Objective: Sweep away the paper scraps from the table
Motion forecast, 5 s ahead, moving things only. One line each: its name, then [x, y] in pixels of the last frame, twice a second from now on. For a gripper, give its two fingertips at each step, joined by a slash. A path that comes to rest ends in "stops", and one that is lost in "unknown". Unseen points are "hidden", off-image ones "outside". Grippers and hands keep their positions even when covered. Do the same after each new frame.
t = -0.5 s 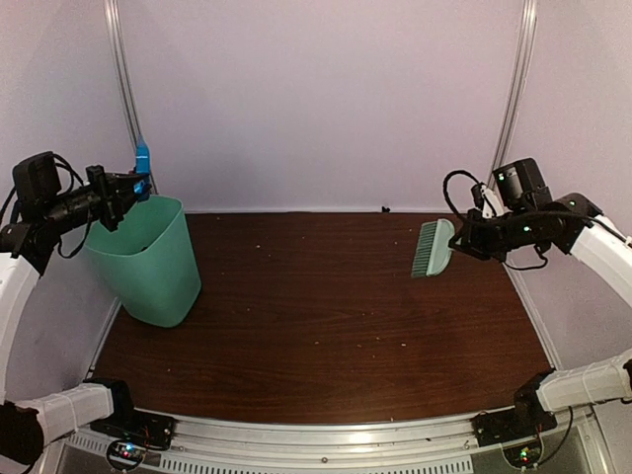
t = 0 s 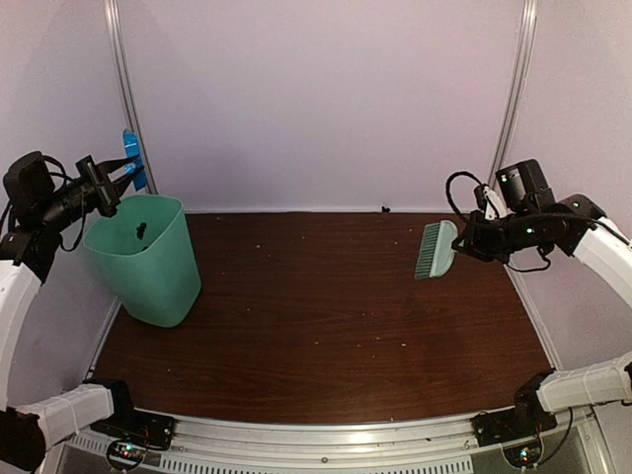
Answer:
blue dustpan: [133, 158] [135, 142] [137, 126] [214, 119] [269, 208] [264, 268] [255, 310] [252, 314] stops
pale green hand brush: [439, 248] [441, 247] [442, 246] [441, 242] [446, 244] [447, 245] [447, 248] [445, 259] [438, 275] [424, 277] [416, 286]
robot's left gripper: [141, 163]/[139, 160] [140, 161]/[139, 157] [144, 140]/[143, 137] [215, 143]/[216, 140] [269, 236]/[271, 235] [250, 314]/[252, 314] [249, 334]/[251, 334] [243, 343]/[254, 341] [237, 301]/[257, 296] [203, 249]/[237, 240] [177, 230]/[207, 218]
robot's right gripper: [454, 245]/[456, 246] [456, 247]/[458, 248] [459, 244]/[461, 245] [457, 240]/[459, 241] [463, 243]/[464, 245] [465, 245]/[466, 246] [463, 248]/[465, 249] [461, 258]/[463, 259] [454, 275]/[456, 276] [437, 279]/[438, 281] [425, 290]/[428, 292]

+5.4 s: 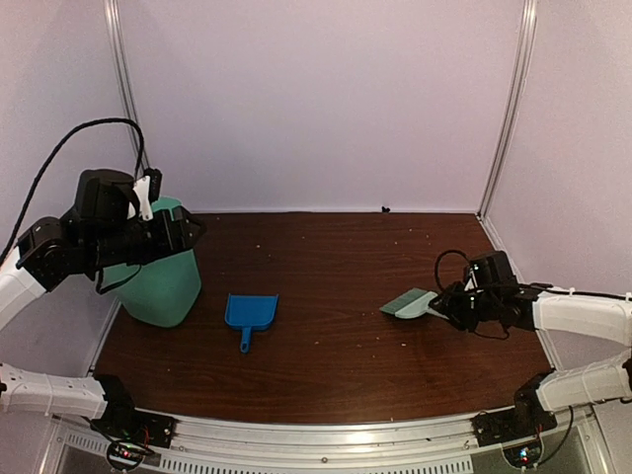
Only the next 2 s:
robot's left gripper: [176, 236]/[207, 225] [175, 224]/[205, 213] [157, 186]/[188, 174] [145, 188]/[177, 178] [161, 181]/[195, 172]
robot's right gripper: [430, 303]/[439, 312] [438, 237]/[468, 258] [461, 159]/[493, 177] [493, 192]/[523, 209] [501, 192]/[531, 210]

